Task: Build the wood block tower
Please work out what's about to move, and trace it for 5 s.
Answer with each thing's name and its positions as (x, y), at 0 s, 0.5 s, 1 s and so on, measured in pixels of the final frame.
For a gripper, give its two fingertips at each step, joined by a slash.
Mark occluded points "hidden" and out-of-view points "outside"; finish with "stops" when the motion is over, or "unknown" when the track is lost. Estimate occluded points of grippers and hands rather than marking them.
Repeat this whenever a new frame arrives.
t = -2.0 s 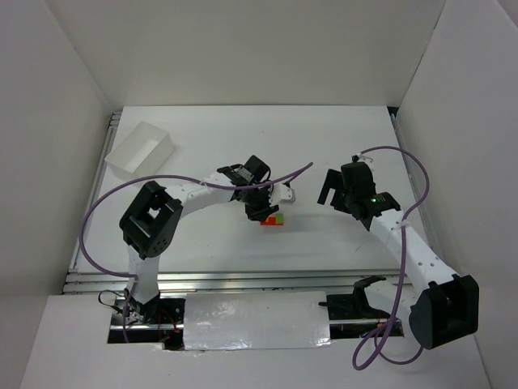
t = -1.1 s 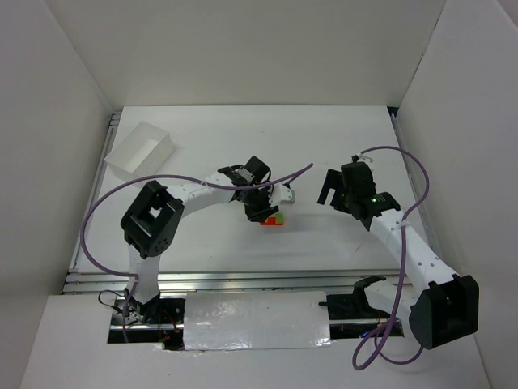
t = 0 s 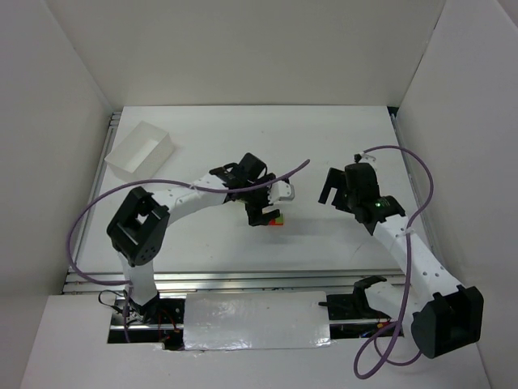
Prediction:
lime green arch block: (248, 199) (248, 199) (248, 199) (248, 199) (247, 198) (237, 197) (217, 225) (215, 246) stops
robot's left gripper: (266, 200)/(268, 223) (224, 174)/(244, 192) (166, 192)/(188, 183) (159, 194)/(181, 185) (160, 195)/(182, 186) (161, 194)/(182, 185) (161, 201)/(181, 189) (162, 202)/(181, 190) stops
robot's right gripper: (323, 195)/(349, 203) (310, 191)/(337, 195) (250, 197)/(270, 185) (240, 202)/(250, 192) (241, 200)/(244, 196) (228, 198)/(230, 196) (210, 226)/(211, 225) (208, 245)/(209, 245) (208, 246)/(210, 246) (206, 239)/(215, 239) (210, 237)/(226, 225)

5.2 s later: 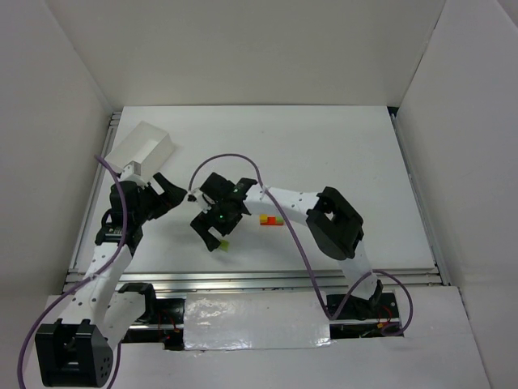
lime green arch block: (216, 244) (216, 243) (216, 243) (219, 239) hidden hidden hidden (270, 188) (270, 195) (272, 207) (272, 213)
robot's left gripper: (165, 202)/(185, 190) (163, 201)/(182, 190) (160, 201)/(180, 189) (158, 201)/(178, 190) (177, 197)/(197, 194) (212, 209)/(228, 216) (218, 209)/(234, 219) (209, 205)/(228, 213) (208, 201)/(228, 209) stops
robot's right gripper: (210, 248)/(225, 231) (212, 246)/(224, 228) (214, 246)/(219, 238) (218, 234)/(222, 227) (266, 189)/(270, 183) (275, 208)/(279, 202) (271, 214)/(272, 207) (265, 183)/(265, 175) (270, 201)/(269, 194) (273, 213)/(272, 206) (272, 217)/(272, 211)

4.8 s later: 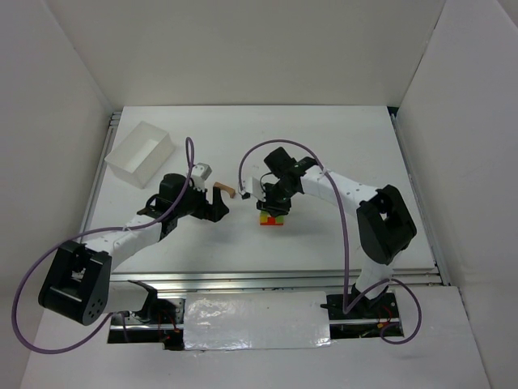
robot's right gripper: (272, 216)/(272, 209) (272, 218)/(271, 211) (272, 218)/(271, 212) (271, 219)/(271, 212) (271, 219)/(271, 212) (271, 219)/(271, 212) (271, 218)/(270, 212) (271, 218)/(271, 212) (271, 219)/(271, 211) (272, 227)/(270, 204) (268, 211)/(269, 186)

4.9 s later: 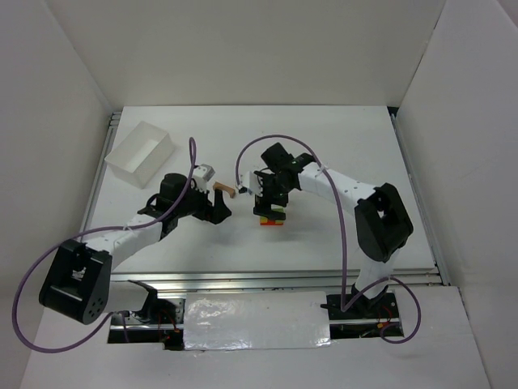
tan wooden arch block: (224, 190) (224, 190) (224, 190) (224, 190) (224, 190) (225, 189) (222, 183) (211, 187) (207, 188) stops
robot's left gripper: (212, 204)/(231, 212) (186, 194)/(209, 193) (167, 208)/(191, 200) (161, 208)/(184, 197) (162, 208)/(185, 198) (168, 209)/(191, 200) (191, 205)/(206, 197) (194, 194)/(206, 192) (195, 192)/(204, 192) stops
robot's right gripper: (270, 219)/(270, 195) (242, 161)/(253, 135) (219, 185)/(229, 170) (219, 186)/(230, 174) (225, 196)/(235, 189) (228, 194)/(233, 190) (235, 195)/(239, 190) (217, 192)/(221, 186) (215, 193)/(219, 186) (212, 197)/(216, 190) (213, 205)/(219, 189)

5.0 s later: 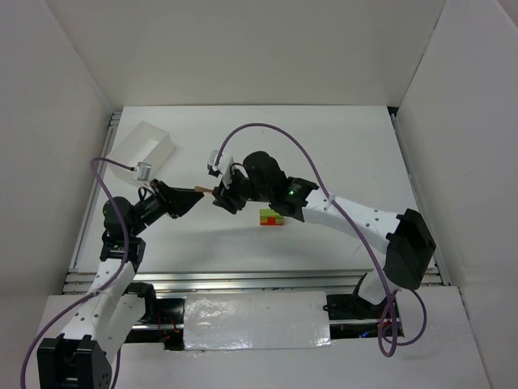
tan wooden arch block: (206, 190) (213, 198) (215, 201) (217, 203) (219, 198) hidden hidden hidden (271, 207) hidden hidden
robot's left gripper: (198, 191)/(202, 192) (208, 197)/(211, 205) (210, 196)/(213, 205) (209, 196)/(212, 206) (201, 183)/(215, 206) (186, 184)/(206, 191) (181, 184)/(202, 190) (184, 187)/(205, 192) (186, 188)/(207, 194) stops
robot's right gripper: (213, 203)/(218, 189) (226, 201)/(226, 168) (221, 212)/(219, 189) (217, 208)/(217, 200) (226, 194)/(227, 187) (265, 189)/(266, 181) (267, 197)/(268, 190) (271, 208)/(271, 200) (272, 212)/(272, 205) stops

